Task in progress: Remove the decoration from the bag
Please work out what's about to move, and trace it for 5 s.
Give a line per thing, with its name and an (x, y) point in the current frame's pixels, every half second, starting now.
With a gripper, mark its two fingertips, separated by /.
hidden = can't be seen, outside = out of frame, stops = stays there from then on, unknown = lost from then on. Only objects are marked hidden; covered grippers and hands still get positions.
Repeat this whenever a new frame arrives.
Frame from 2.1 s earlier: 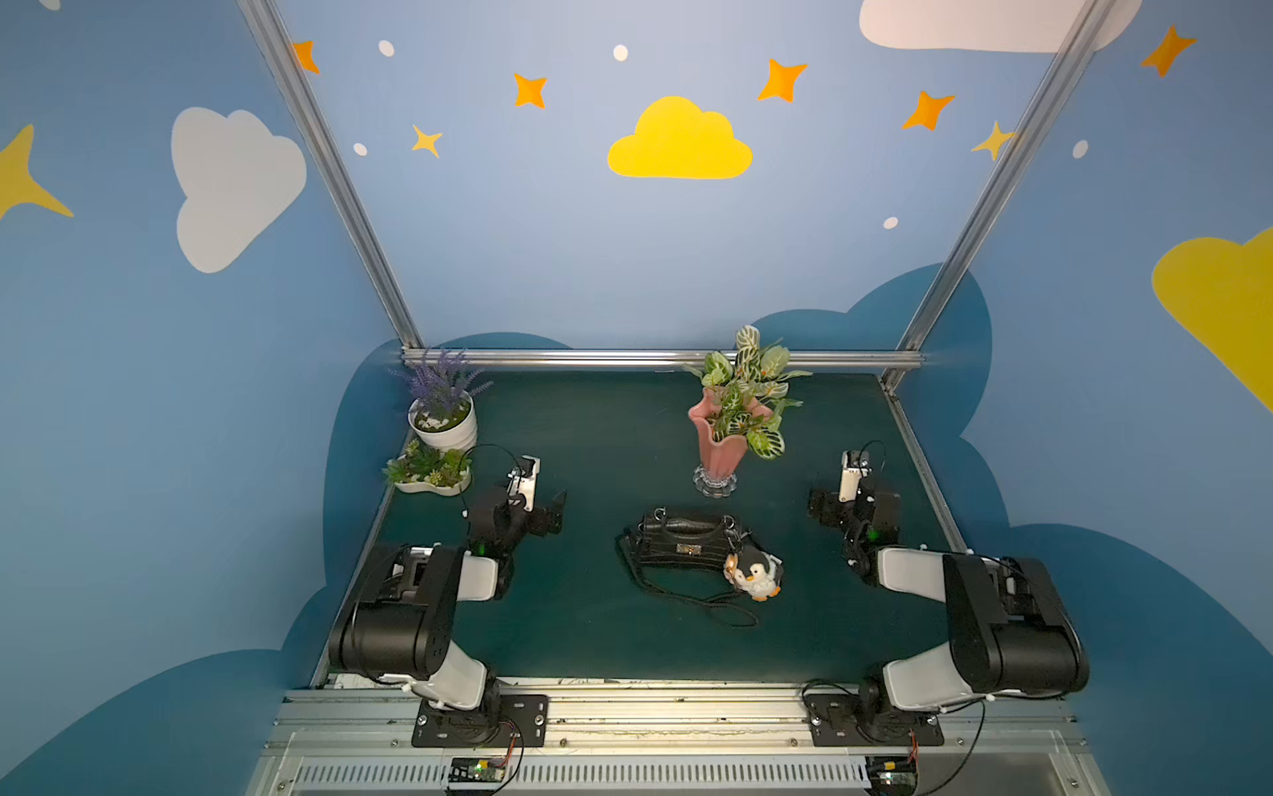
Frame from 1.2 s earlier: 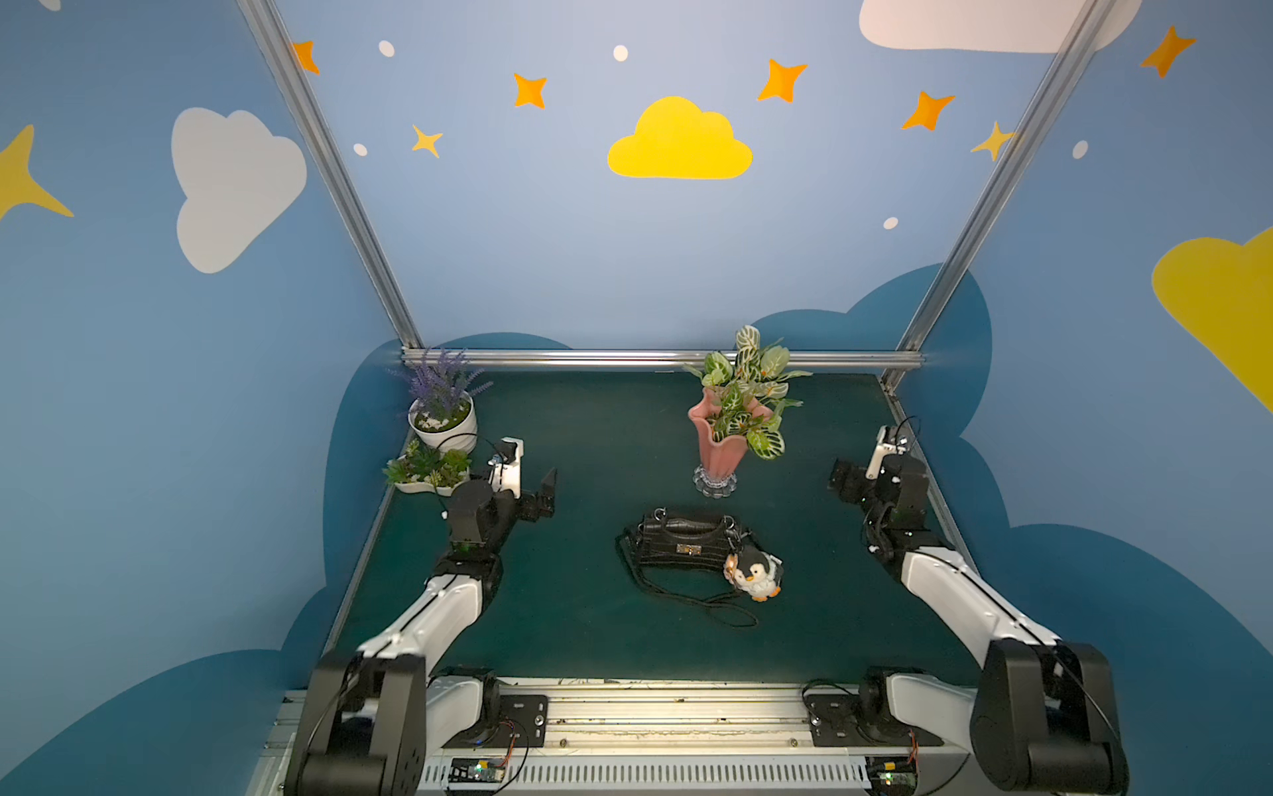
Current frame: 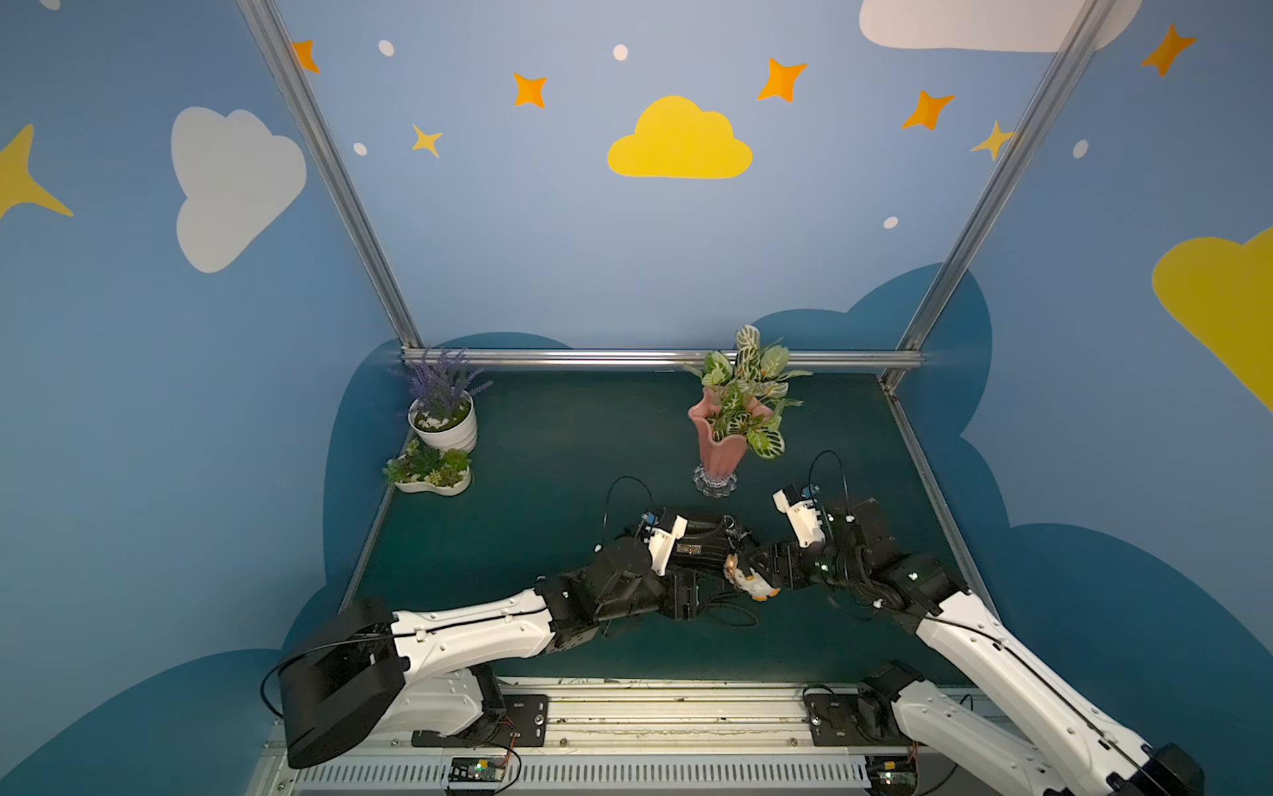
left gripper: (720, 579)/(714, 603) (734, 557)/(730, 583) (731, 552)/(728, 571) (728, 547)/(726, 561) stops
right gripper: (750, 553)/(756, 579) (738, 555)/(744, 579) (735, 555)/(742, 578) (735, 554)/(742, 576) (745, 547)/(750, 569) (738, 537)/(743, 558) (731, 531)/(735, 551) (725, 531)/(729, 550) (723, 530)/(727, 545) (720, 526)/(724, 540) (717, 523)/(721, 535)

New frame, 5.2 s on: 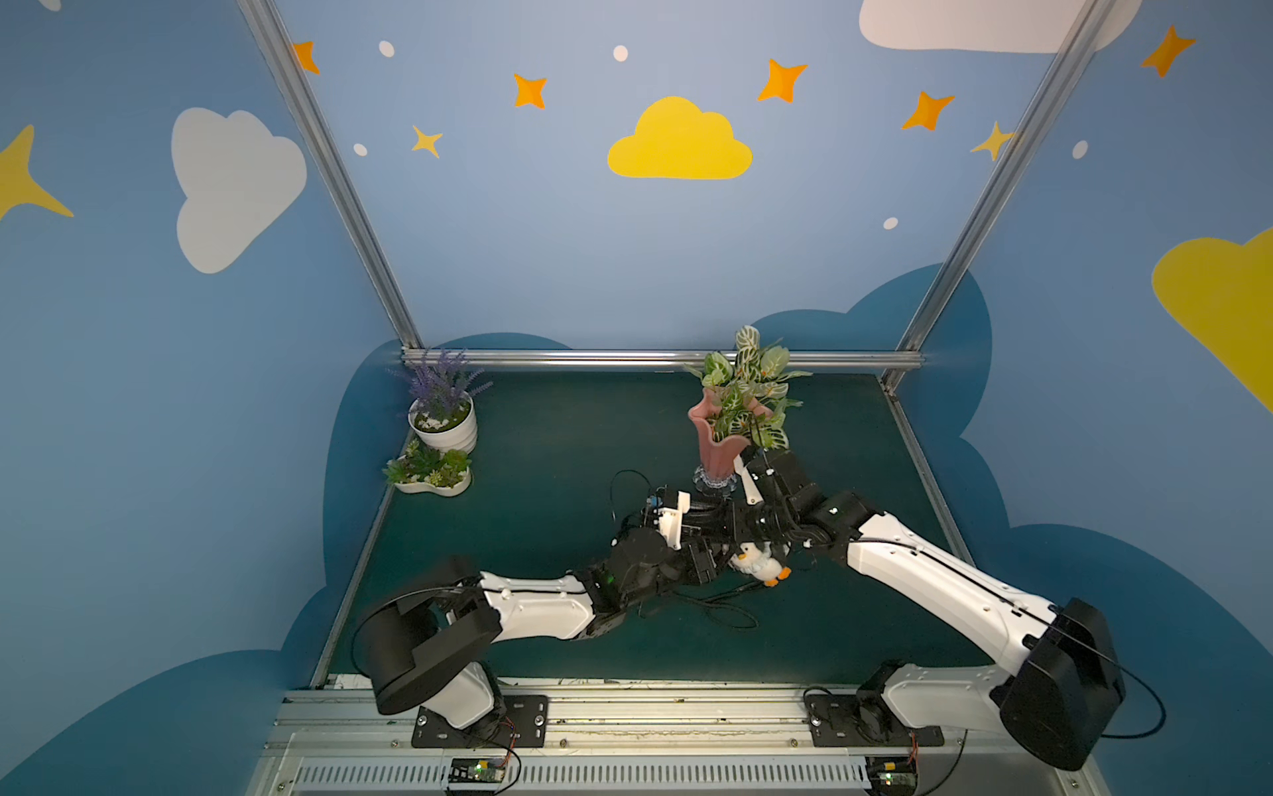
black handbag: (682, 535) (682, 529) (681, 531) (678, 531) (677, 531) (676, 531) (676, 531) (676, 531) (659, 531) (635, 536) (631, 537)
plush penguin charm: (758, 561) (742, 566) (736, 559) (733, 557) (731, 560) (728, 563) (728, 563) (728, 563) (714, 549) (697, 550) (693, 551)
left gripper: (730, 543)/(732, 553) (717, 531)/(718, 544) (715, 520)/(712, 538) (715, 517)/(711, 536) (716, 517)/(714, 533) (718, 517)/(716, 529) (718, 517)/(716, 529) (718, 517)/(716, 529) (699, 513)/(697, 525) (667, 511)/(665, 523) (661, 511)/(659, 523)
right gripper: (716, 521)/(720, 533) (720, 514)/(724, 524) (723, 510)/(726, 521) (723, 511)/(727, 525) (724, 519)/(729, 539) (726, 527)/(732, 553) (720, 526)/(726, 551) (715, 525)/(721, 548) (698, 517)/(702, 536) (677, 515)/(681, 529) (673, 514)/(676, 526)

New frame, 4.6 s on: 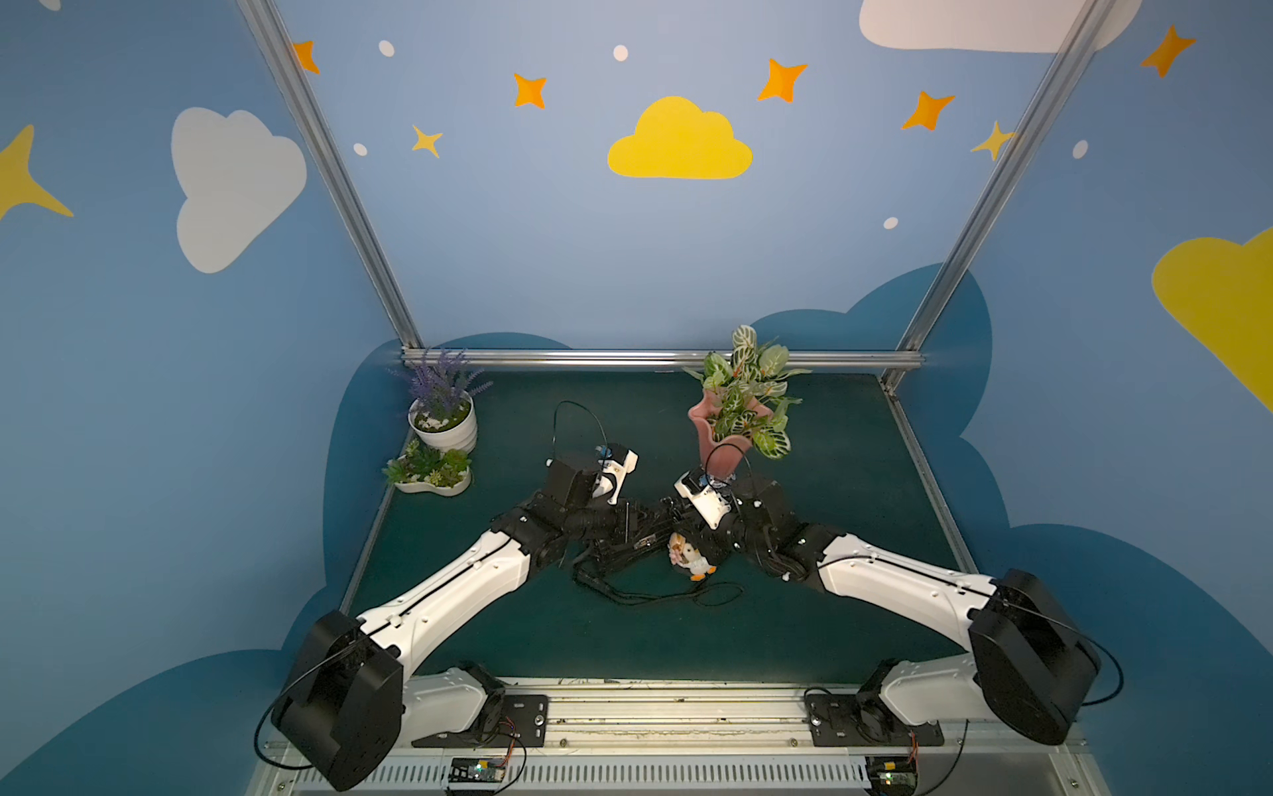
right gripper: (672, 515)/(676, 527) (674, 514)/(676, 526) (675, 515)/(677, 527) (668, 523)/(670, 533) (666, 521)/(668, 531) (666, 519)/(668, 529) (666, 517)/(668, 527) (666, 514)/(668, 524) (662, 506)/(664, 516) (672, 501)/(674, 511) (705, 504)/(707, 514)

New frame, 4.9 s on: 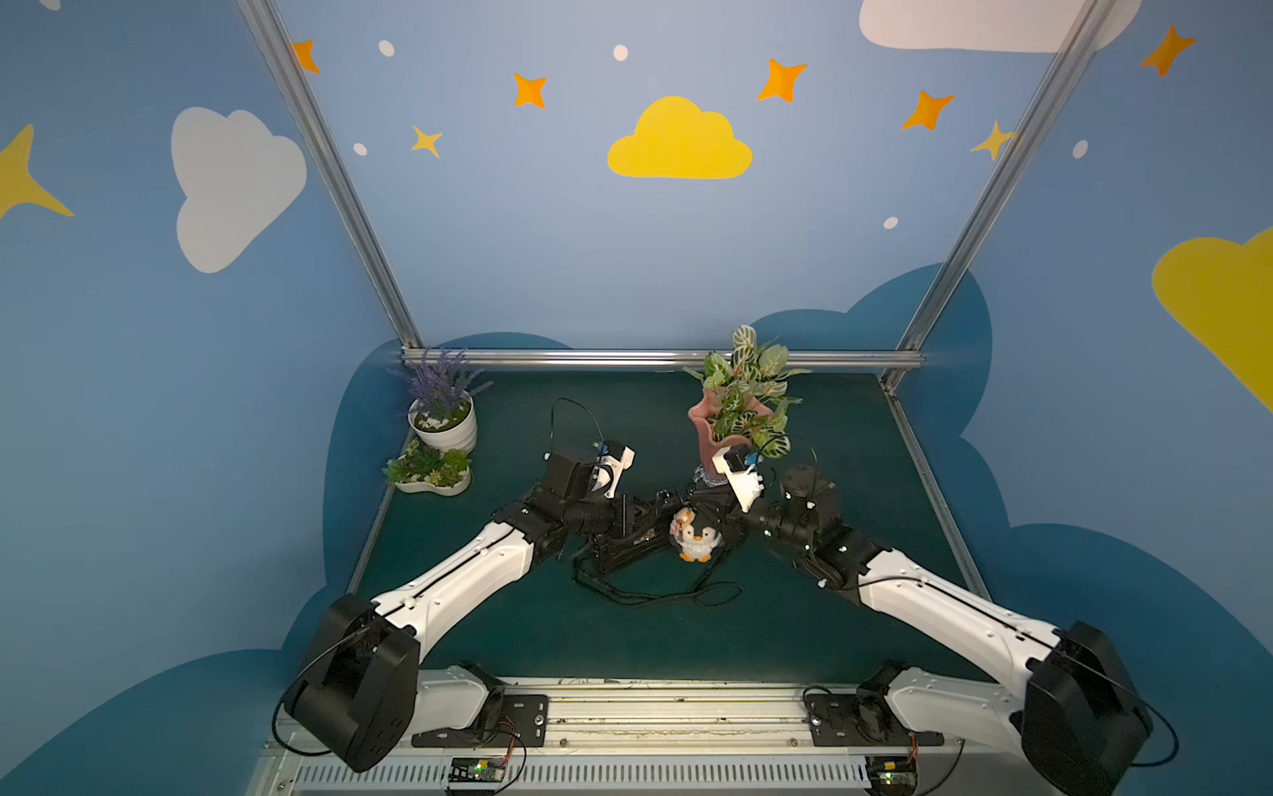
plush penguin charm: (696, 533) (753, 544) (781, 550) (779, 541) (776, 531) (777, 531) (778, 533) (774, 534) (759, 524) stops
left gripper: (656, 509)/(654, 521) (637, 501)/(634, 521) (621, 495)/(617, 525) (611, 496)/(607, 531) (607, 500)/(603, 535) (604, 502)/(600, 538) (626, 507)/(621, 541) (697, 512)/(689, 543) (771, 510)/(761, 536) (755, 503)/(745, 527) (654, 455)/(640, 488)
right gripper: (690, 499)/(692, 509) (744, 517)/(748, 528) (772, 522)/(777, 532) (770, 507)/(778, 511) (761, 497)/(779, 499) (761, 490)/(778, 501) (770, 482)/(774, 506) (772, 486)/(775, 512) (768, 487)/(772, 513) (797, 488)/(798, 512) (854, 472)/(845, 494)

